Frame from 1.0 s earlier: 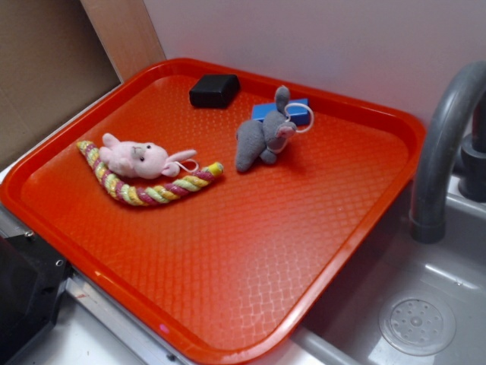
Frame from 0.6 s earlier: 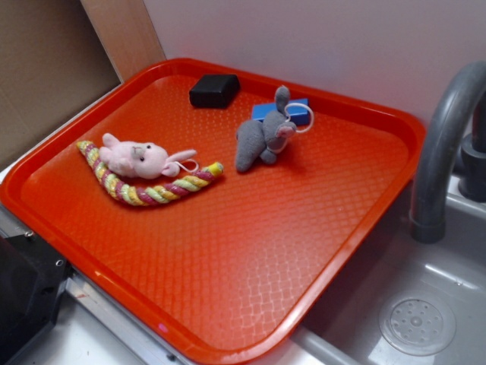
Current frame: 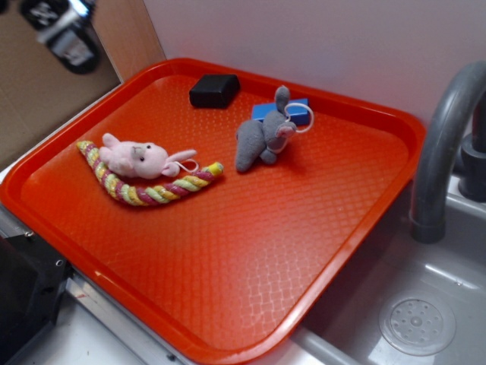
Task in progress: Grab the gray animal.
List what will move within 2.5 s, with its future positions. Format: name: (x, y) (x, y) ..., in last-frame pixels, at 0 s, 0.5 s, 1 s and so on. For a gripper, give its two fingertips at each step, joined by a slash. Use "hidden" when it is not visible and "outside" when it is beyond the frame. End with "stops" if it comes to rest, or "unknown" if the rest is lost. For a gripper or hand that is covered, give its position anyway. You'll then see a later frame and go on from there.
gray plush animal: (264, 135) (264, 135) (264, 135) (261, 134) (244, 130) (205, 90)
robot's right gripper: (92, 22)/(101, 52) (223, 69)/(228, 104) (278, 112)/(282, 150) (289, 126)/(292, 166) (279, 130)/(283, 161) (227, 89)/(240, 111)

